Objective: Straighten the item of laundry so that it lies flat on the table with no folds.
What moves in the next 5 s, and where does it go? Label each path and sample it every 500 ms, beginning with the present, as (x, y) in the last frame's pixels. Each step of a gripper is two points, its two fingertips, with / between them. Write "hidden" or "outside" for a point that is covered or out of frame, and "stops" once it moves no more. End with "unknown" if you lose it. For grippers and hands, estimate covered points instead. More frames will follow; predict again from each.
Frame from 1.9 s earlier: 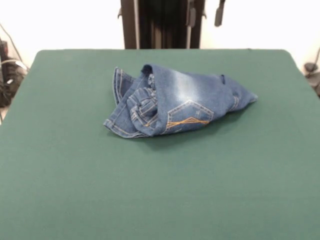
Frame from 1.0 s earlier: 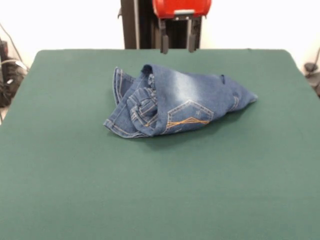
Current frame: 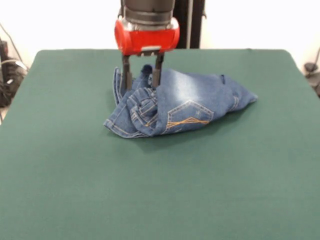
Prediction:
gripper: (154, 85)/(134, 87) (146, 92)/(126, 95) (141, 90)/(122, 93) (150, 94)/(131, 98) (156, 93)/(137, 97) (164, 96)/(146, 101) (170, 104)/(153, 109) (166, 103)/(148, 108) (150, 90)/(131, 94) (147, 84)/(127, 88) (151, 89)/(132, 94)

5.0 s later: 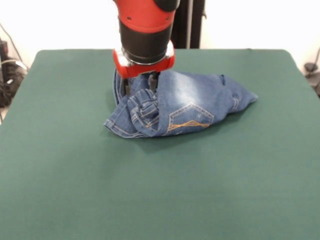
gripper: (151, 89)/(132, 93) (154, 94)/(136, 98) (151, 107)/(133, 111) (151, 120)/(134, 125) (153, 116)/(135, 120) (157, 115)/(140, 119) (155, 118)/(138, 121) (154, 117)/(139, 119) (149, 116)/(149, 116) stops

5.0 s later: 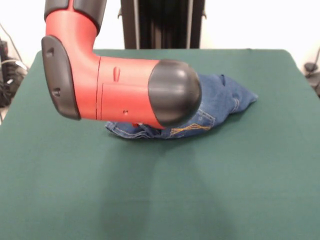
blue denim jeans: (177, 103) (177, 103) (177, 100) (178, 93) (186, 80) (198, 71) (212, 70) (234, 84) (271, 110) (283, 113) (286, 113)
gripper: (149, 116)/(149, 116) (152, 111)/(152, 111) (154, 90)/(153, 90) (159, 65)/(159, 65) (181, 22)/(181, 22) outside outside outside outside outside outside

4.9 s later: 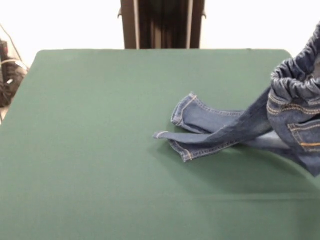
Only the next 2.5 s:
blue denim jeans: (287, 114) (282, 108) (293, 114) (307, 125) (315, 116) (318, 107)

